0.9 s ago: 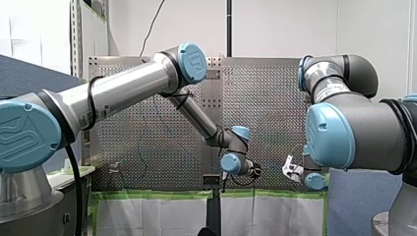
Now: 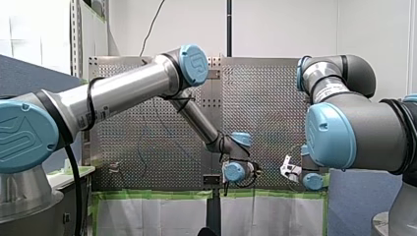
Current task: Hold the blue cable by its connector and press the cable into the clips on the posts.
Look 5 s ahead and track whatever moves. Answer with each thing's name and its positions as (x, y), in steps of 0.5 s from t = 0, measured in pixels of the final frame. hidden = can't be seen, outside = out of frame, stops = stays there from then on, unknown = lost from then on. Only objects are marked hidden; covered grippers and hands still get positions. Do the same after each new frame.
robot's left gripper: (256, 168) (257, 174) (257, 174) (258, 175) (255, 174) (252, 175) (251, 174) (248, 160) (242, 148) (237, 139) (231, 133)

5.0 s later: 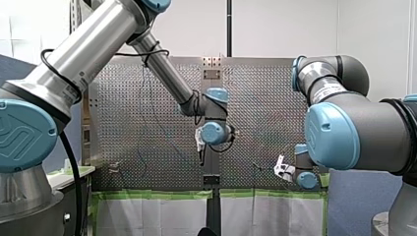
blue cable: (197, 163) (197, 163) (197, 163) (198, 162) (199, 161) (201, 158) (202, 155) stops
robot's left gripper: (231, 133) (224, 127) (216, 120) (207, 110) (200, 111) (191, 128) (185, 138) stops
robot's right gripper: (287, 171) (288, 172) (287, 169) (289, 160) (293, 152) (291, 140) (289, 133) stops

